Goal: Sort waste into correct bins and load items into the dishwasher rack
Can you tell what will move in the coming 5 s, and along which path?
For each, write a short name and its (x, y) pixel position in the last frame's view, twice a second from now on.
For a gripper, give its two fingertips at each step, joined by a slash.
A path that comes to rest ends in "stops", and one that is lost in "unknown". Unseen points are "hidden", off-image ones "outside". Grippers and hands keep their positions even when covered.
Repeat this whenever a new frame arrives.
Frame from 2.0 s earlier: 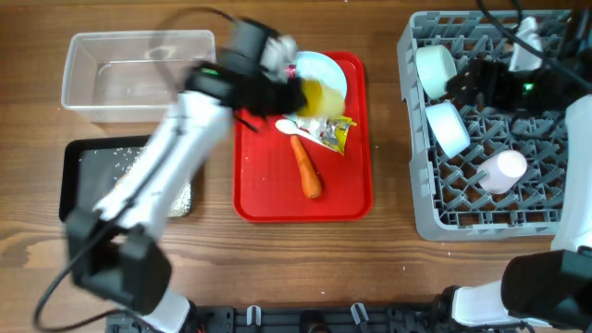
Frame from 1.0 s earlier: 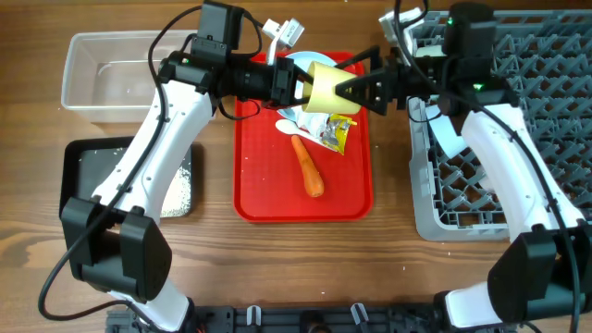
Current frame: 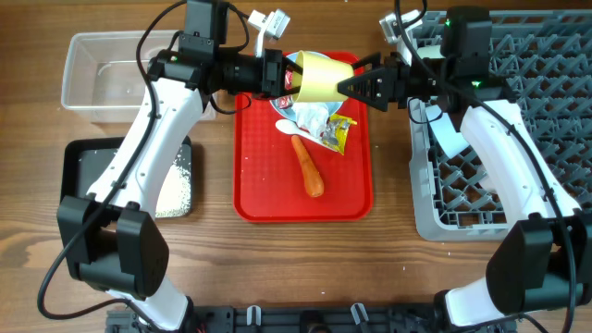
yellow cup: (325, 78) (324, 78) (338, 69) (390, 89) (467, 127) (544, 165) (559, 170) (558, 173) (561, 173) (571, 171) (570, 172)
robot's left gripper: (317, 83)/(318, 83) (317, 83)/(317, 83) (313, 84)/(321, 81) (301, 89)/(318, 83) (265, 91)/(301, 83) (260, 91)/(297, 83) (254, 89)/(292, 82) (250, 93)/(289, 86) stops
robot's right gripper: (338, 88)/(337, 77) (334, 90)/(332, 80) (338, 88)/(336, 79) (401, 66)/(405, 68) (518, 100)/(537, 117) (545, 157)/(571, 178) (566, 159)/(590, 182) (559, 161)/(581, 183) (567, 152)/(586, 176) (584, 152)/outside (575, 156)/outside

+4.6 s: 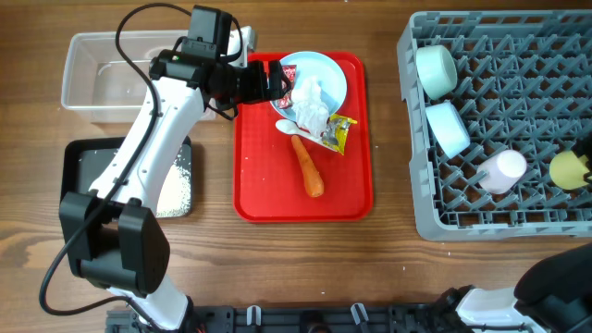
yellow cup: (573, 170) (569, 172) (565, 175) (561, 177) (556, 173) (551, 170) (551, 170) (551, 170) (551, 170) (551, 170) hidden
robot's left gripper: (250, 94)/(289, 86) (247, 94)/(287, 86) (247, 94)/(287, 86) (247, 94)/(287, 86) (247, 94)/(287, 86) (247, 95)/(287, 87) (246, 96)/(287, 88) (267, 101)/(308, 99) (270, 107)/(312, 107) (241, 105)/(281, 98) (286, 101)/(322, 104)
robot's right gripper: (584, 153)/outside (570, 151)/outside (563, 143)/outside (563, 142)/outside (551, 143)/(585, 180) (530, 123)/(568, 154) (531, 102)/(572, 130) (509, 46)/(549, 61) (459, 46)/(501, 52) (371, 58)/(415, 60) (413, 63)/(456, 76)

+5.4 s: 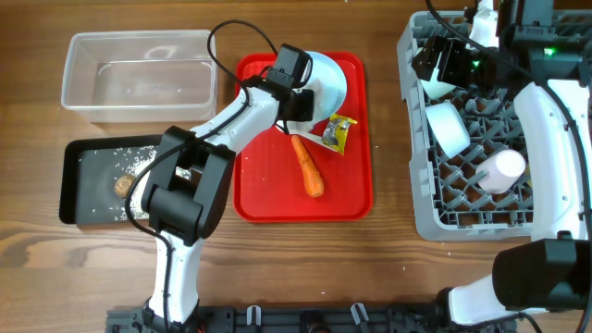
crumpled white napkin: (308, 104) (246, 78) (184, 53) (159, 78) (155, 85) stops
red wrapper: hidden hidden (248, 105) (248, 105) hidden hidden hidden hidden (175, 64) stops
robot's left gripper: (300, 107)/(303, 107) (301, 81)/(301, 81) (183, 42)/(183, 42) (150, 78)/(189, 63) (241, 113)/(276, 112) (260, 122)/(261, 122) (219, 70)/(219, 70) (167, 74)/(208, 63) (309, 98)/(349, 112) (329, 128)/(355, 140) (340, 141)/(341, 141)

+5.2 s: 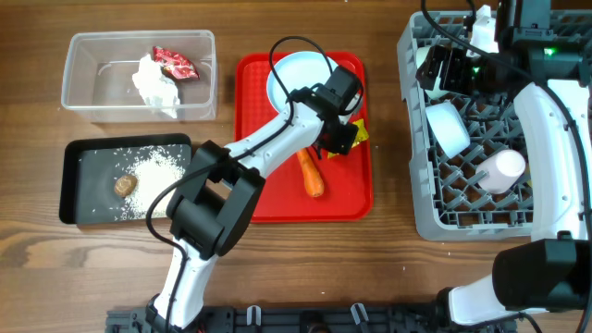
yellow foil wrapper: (348, 138) (334, 146) (330, 154) (330, 154) hidden hidden (320, 159) hidden (182, 87) stops
carrot: (307, 167) (307, 167) (307, 167) (307, 168) (306, 168) (305, 169) (290, 172) (273, 172) (266, 172) stops
robot's left gripper: (340, 143)/(340, 143) (326, 103)/(326, 103) (270, 92)/(294, 98) (329, 164)/(351, 183) (325, 158)/(343, 175) (312, 152)/(334, 169) (318, 154)/(318, 154) (176, 35)/(181, 34) (171, 69)/(214, 62) (264, 152)/(297, 160) (256, 186)/(279, 191)

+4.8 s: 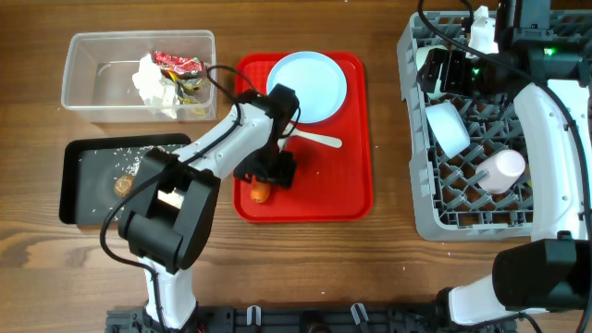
carrot: (265, 172) (269, 172) (254, 142) (142, 144) (125, 170) (108, 196) (102, 206) stops
robot's left gripper: (253, 180)/(284, 187) (266, 181)/(276, 183) (245, 153)/(256, 154) (144, 157)/(155, 153) (116, 198)/(124, 190) (108, 208)/(125, 189) (166, 119)/(196, 105) (232, 101)/(270, 98) (289, 123)/(318, 131) (288, 125)/(317, 132) (282, 134)/(312, 142)
robot's right gripper: (419, 77)/(465, 85) (419, 77)/(465, 85) (419, 77)/(465, 85) (419, 77)/(465, 85) (419, 75)/(465, 83) (419, 75)/(465, 83) (419, 75)/(465, 83) (380, 73)/(423, 74) (380, 76)/(423, 77) stops

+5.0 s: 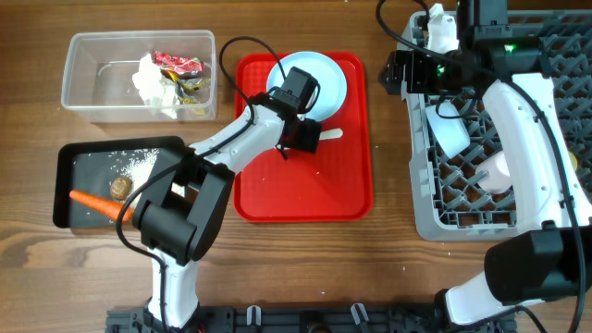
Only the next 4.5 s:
white plastic spoon: (306, 138) (313, 142) (315, 143) (309, 154) (307, 155) (294, 156) (274, 154) (268, 154) stops
robot's left gripper: (282, 134)/(312, 142) (292, 148)/(314, 157) (302, 152)/(310, 155) (297, 154)/(312, 160) (302, 162)/(302, 162) (299, 168)/(299, 168) (280, 133)/(300, 138) (158, 97)/(186, 86) (155, 99)/(182, 87) (155, 103)/(183, 90)
robot's right gripper: (381, 78)/(424, 79) (381, 78)/(424, 79) (381, 78)/(424, 79) (381, 78)/(424, 79) (381, 79)/(425, 81) (381, 79)/(425, 81) (369, 76)/(411, 75) (258, 132)/(293, 119) (242, 163)/(278, 159) (258, 139)/(280, 145)

